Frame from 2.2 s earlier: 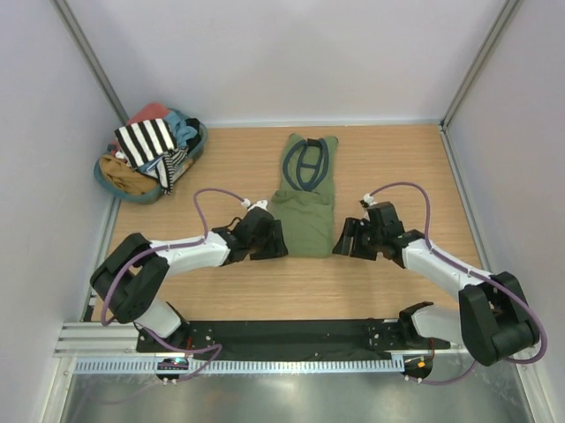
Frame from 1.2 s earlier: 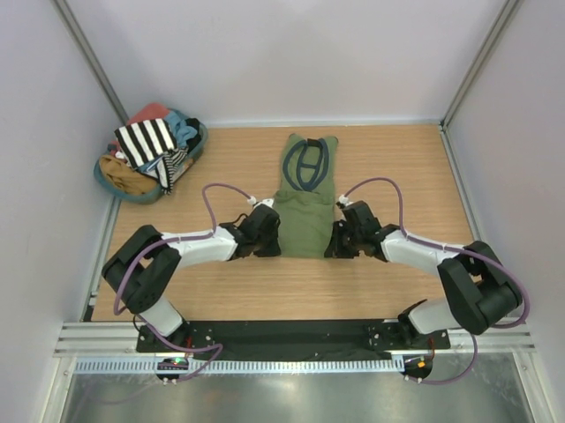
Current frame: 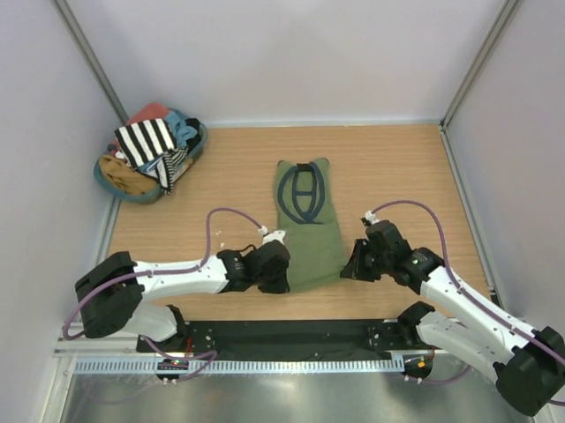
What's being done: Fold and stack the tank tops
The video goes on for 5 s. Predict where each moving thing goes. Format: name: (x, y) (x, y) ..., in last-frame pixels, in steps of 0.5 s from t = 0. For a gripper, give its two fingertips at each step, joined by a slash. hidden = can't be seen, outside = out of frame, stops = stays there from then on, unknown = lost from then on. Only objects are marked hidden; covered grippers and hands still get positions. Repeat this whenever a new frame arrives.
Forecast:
green tank top: (308, 229) (309, 222) (306, 202) (306, 189) (306, 175) (310, 179) (318, 198) (319, 196) (318, 196) (319, 195) (316, 187)
robot's left gripper: (287, 288)/(288, 288) (292, 271)/(292, 271) (277, 226)/(277, 225) (283, 200)/(283, 200) (280, 176)/(280, 176) (284, 205)/(284, 205) (300, 239)/(300, 239) (301, 229)/(302, 229) (293, 206)/(294, 206) (292, 194)/(293, 194) (291, 173)/(291, 173)
robot's right gripper: (343, 274)/(343, 274) (343, 256)/(343, 256) (331, 210)/(331, 210) (332, 184)/(332, 185) (330, 168)/(330, 168) (335, 194)/(335, 195) (351, 223)/(351, 223) (353, 218)/(353, 218) (346, 196)/(346, 196) (342, 185)/(342, 185) (341, 169)/(341, 170)

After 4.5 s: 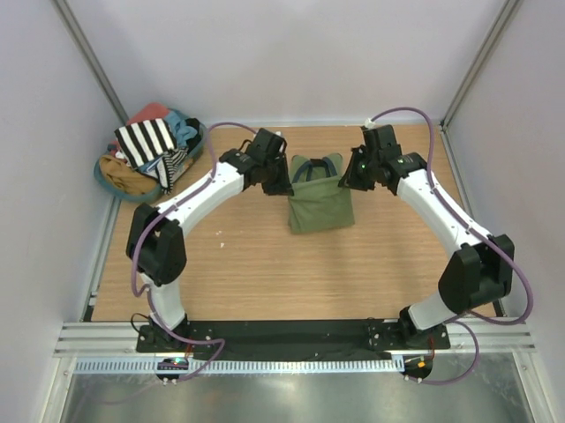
green tank top: (320, 195) (316, 186) (318, 177) (321, 172) (321, 172) (321, 173) (316, 187) (310, 210) (307, 219) stops
robot's left gripper: (292, 193)/(293, 193) (291, 172)/(292, 172) (296, 155)/(297, 155) (287, 145)/(305, 136) (277, 156)/(296, 147) (293, 179)/(303, 176) (290, 206)/(290, 206) (275, 244)/(278, 243) (269, 221)/(278, 218) (293, 228)/(299, 227) (292, 231)/(297, 230)
robot's right gripper: (342, 185)/(342, 185) (341, 168)/(341, 168) (344, 155)/(344, 155) (339, 144)/(351, 151) (342, 155)/(359, 165) (342, 186)/(353, 193) (342, 204)/(342, 204) (337, 228)/(349, 232) (328, 214)/(329, 215) (294, 194)/(294, 194) (292, 179)/(293, 180)

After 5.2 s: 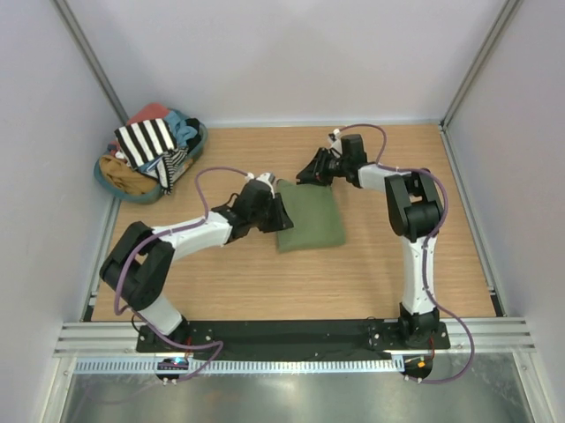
green tank top: (309, 217) (308, 215) (309, 214) (312, 217) (312, 216) (312, 215) (360, 203) (414, 193) (427, 193) stops
robot's left gripper: (286, 225)/(292, 224) (280, 196)/(286, 194) (277, 200)/(282, 198) (259, 192)/(271, 187) (247, 196)/(261, 192) (243, 201)/(256, 198) (242, 200)/(254, 196) (241, 207)/(253, 203) (214, 193)/(229, 186) (155, 171)/(172, 148) (161, 141)/(172, 128)
robot's right gripper: (297, 177)/(301, 180) (312, 205)/(313, 206) (312, 233)/(314, 235) (327, 203)/(345, 208) (322, 190)/(342, 194) (318, 192)/(330, 195) (362, 184)/(363, 185) (438, 185)/(450, 211) (428, 166)/(446, 191) (316, 207)/(340, 214) (303, 221)/(327, 223)

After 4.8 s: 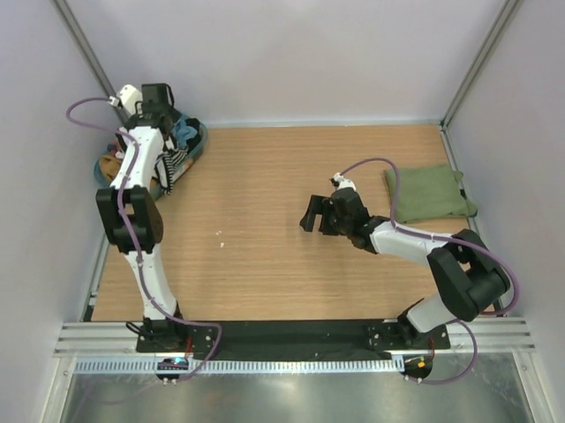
black and white striped tank top: (146, 142) (165, 135) (217, 145) (239, 198) (239, 198) (239, 199) (239, 200) (243, 201) (245, 202) (246, 202) (273, 213)
robot's left gripper: (155, 139)/(170, 119) (164, 136)/(165, 136) (223, 124)/(224, 124) (214, 202)/(232, 188) (253, 204)/(272, 200) (271, 210)/(272, 210) (271, 186)/(271, 186) (195, 137)/(200, 135) (215, 188)/(240, 184) (208, 200)/(232, 194) (234, 203)/(258, 199)
robot's right gripper: (302, 222)/(326, 225) (305, 219)/(329, 222) (314, 216)/(339, 220) (318, 214)/(343, 218) (315, 221)/(333, 222) (326, 213)/(345, 216) (330, 212)/(348, 215) (324, 213)/(346, 216) (288, 203)/(310, 203) (285, 204)/(294, 203) (330, 204)/(330, 204)

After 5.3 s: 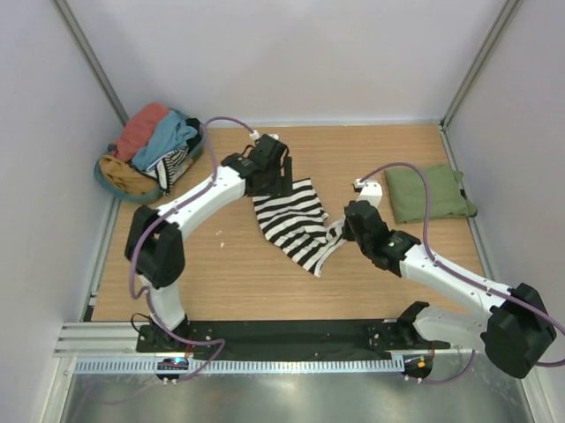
black and white striped tank top: (297, 225) (313, 231) (313, 231) (311, 232) (308, 242) (305, 243) (294, 233) (285, 218) (289, 224) stops
robot's left gripper: (264, 194)/(289, 193) (265, 204)/(291, 205) (254, 233)/(273, 232) (286, 189)/(310, 187) (324, 207)/(344, 213) (313, 214)/(326, 219) (309, 212)/(309, 212) (255, 145)/(255, 145) (206, 217)/(234, 203) (235, 191)/(265, 185) (281, 202)/(301, 206)
robot's right gripper: (347, 221)/(348, 221) (373, 226)/(373, 226) (376, 224)/(376, 224) (351, 236)/(351, 236) (347, 251)/(347, 251) (350, 255)/(350, 255) (353, 244)/(353, 245) (334, 179)/(335, 179) (349, 203)/(349, 203) (363, 228)/(363, 229) (365, 236)/(365, 236)

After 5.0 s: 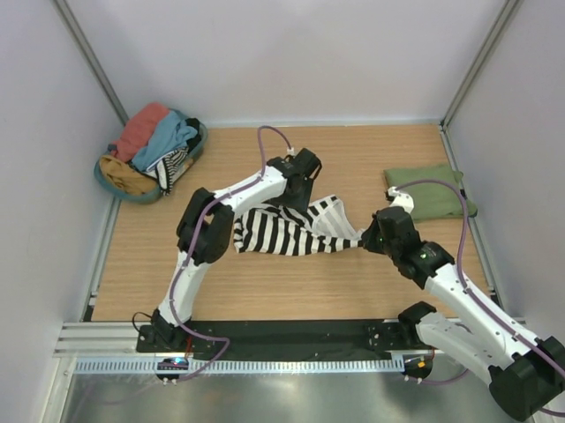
black and white striped tank top: (290, 226) (283, 226) (287, 207) (308, 212) (310, 214) (299, 206) (289, 206) (282, 209) (274, 203) (245, 180) (221, 172)
robot's left gripper: (280, 207)/(299, 211) (262, 202)/(262, 202) (213, 148)/(238, 140) (261, 190)/(285, 191) (285, 185)/(307, 186) (291, 173)/(291, 173) (228, 106)/(228, 106) (219, 126)/(220, 126) (274, 181)/(274, 181) (219, 124)/(219, 124) (183, 109)/(183, 109)
robot's right gripper: (365, 236)/(365, 236) (369, 234)/(369, 234) (371, 207)/(371, 207) (373, 223)/(373, 223) (369, 228)/(369, 228) (364, 223)/(364, 223) (337, 193)/(337, 193) (339, 178)/(339, 178) (317, 139)/(317, 139) (329, 138)/(329, 138) (321, 150)/(322, 150)

